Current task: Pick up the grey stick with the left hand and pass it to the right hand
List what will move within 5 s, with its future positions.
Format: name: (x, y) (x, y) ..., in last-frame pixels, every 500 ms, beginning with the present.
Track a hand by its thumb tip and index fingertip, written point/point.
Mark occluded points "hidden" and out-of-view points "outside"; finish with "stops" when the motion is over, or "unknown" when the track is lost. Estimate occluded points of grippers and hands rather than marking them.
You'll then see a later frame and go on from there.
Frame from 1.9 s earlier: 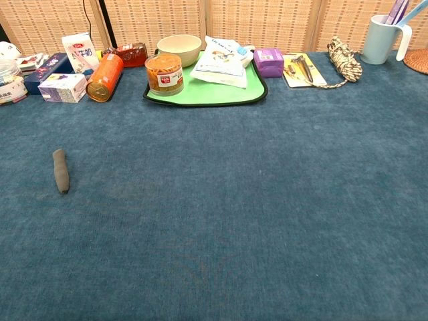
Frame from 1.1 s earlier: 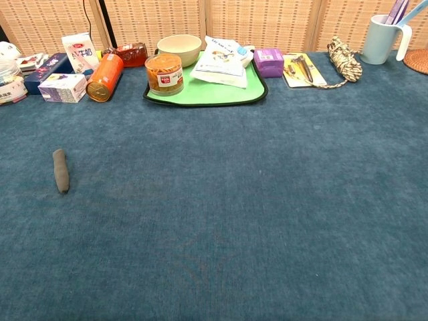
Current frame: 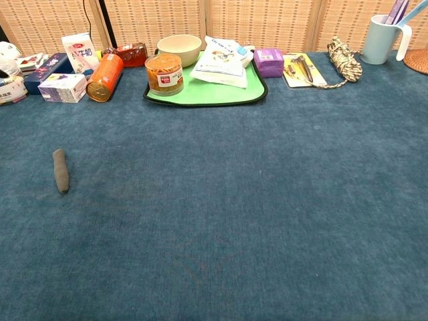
grey clay stick: (61, 171) (61, 171) (61, 171) (61, 171) (60, 172) (58, 173) (52, 174) (56, 173) (53, 168) (49, 159) (48, 136)
left robot hand: outside (9, 142)/(34, 130) (35, 153)/(59, 142) (47, 160)/(68, 148) (48, 162)/(67, 153) (47, 165)/(62, 156) (45, 166)/(56, 159) (51, 166)/(63, 159) (49, 160)/(58, 153) (45, 150)/(53, 143) (42, 127)/(51, 120)

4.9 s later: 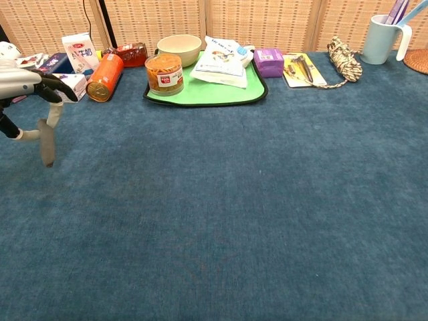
grey clay stick: (47, 143) (51, 107) (72, 84) (112, 77) (148, 77) (173, 70) (200, 68) (222, 65) (241, 63) (254, 63) (263, 65)
left robot hand: (41, 134)/(51, 127) (44, 98)/(52, 91) (64, 75)/(71, 69) (103, 68)/(108, 62) (137, 69)/(141, 60) (160, 64)/(164, 55) (185, 63)/(189, 53) (204, 61)/(207, 50) (221, 59)/(223, 48) (233, 59)/(235, 47) (243, 62)/(244, 49)
right robot hand: outside outside outside (426, 100)/(403, 58) (395, 100)/(377, 63) (360, 103)/(344, 70) (336, 100)/(325, 67) (314, 92)/(308, 61) (294, 85)/(292, 54) (283, 85)/(283, 54) (280, 82)/(284, 47)

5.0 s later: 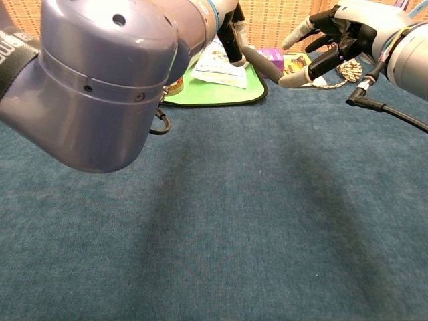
grey clay stick: (263, 65) (263, 64) (267, 65) (266, 66) (270, 63) (273, 60) (276, 58) (276, 57) (277, 57) (277, 59) (278, 61)
left robot hand: (243, 62)/(244, 49) (243, 62)/(244, 49) (248, 65)/(249, 51) (246, 68)/(247, 55) (247, 70)/(248, 56) (250, 70)/(251, 56) (252, 70)/(254, 55) (255, 69)/(256, 54) (257, 70)/(258, 55) (257, 71)/(259, 56) (253, 71)/(256, 57)
right robot hand: (280, 82)/(284, 47) (272, 85)/(287, 22) (268, 84)/(288, 21) (273, 82)/(288, 31) (276, 74)/(288, 42) (280, 69)/(291, 46) (282, 67)/(293, 50) (281, 66)/(292, 52) (281, 66)/(292, 54) (281, 70)/(294, 58) (285, 71)/(300, 60)

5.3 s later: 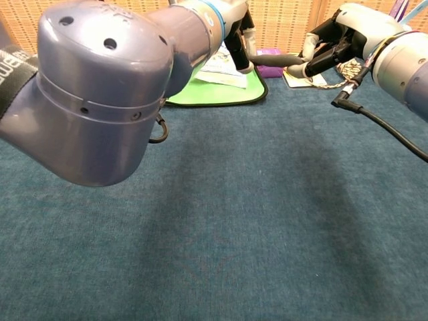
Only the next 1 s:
grey clay stick: (278, 61) (286, 54) (304, 43)
left robot hand: (249, 70)/(252, 57) (227, 54)/(229, 43) (207, 42)/(209, 31)
right robot hand: (288, 70)/(306, 60) (311, 67)/(328, 57) (339, 60)/(356, 52)

